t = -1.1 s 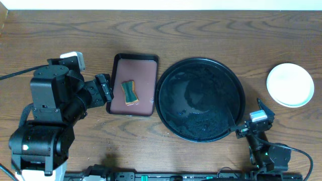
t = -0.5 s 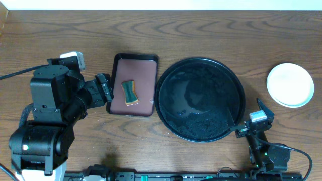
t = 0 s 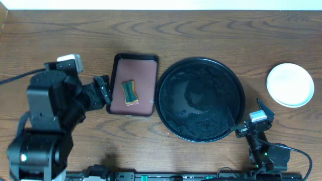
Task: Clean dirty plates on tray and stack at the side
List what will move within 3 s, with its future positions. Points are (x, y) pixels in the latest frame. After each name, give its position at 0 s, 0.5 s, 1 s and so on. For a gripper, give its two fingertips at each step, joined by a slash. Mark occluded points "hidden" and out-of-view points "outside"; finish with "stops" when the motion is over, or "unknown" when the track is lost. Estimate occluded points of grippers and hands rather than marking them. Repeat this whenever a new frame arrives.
robot's left gripper: (80, 84)/(106, 78) (79, 86)/(104, 84) (86, 100)/(109, 99) (96, 102)/(117, 101) stops

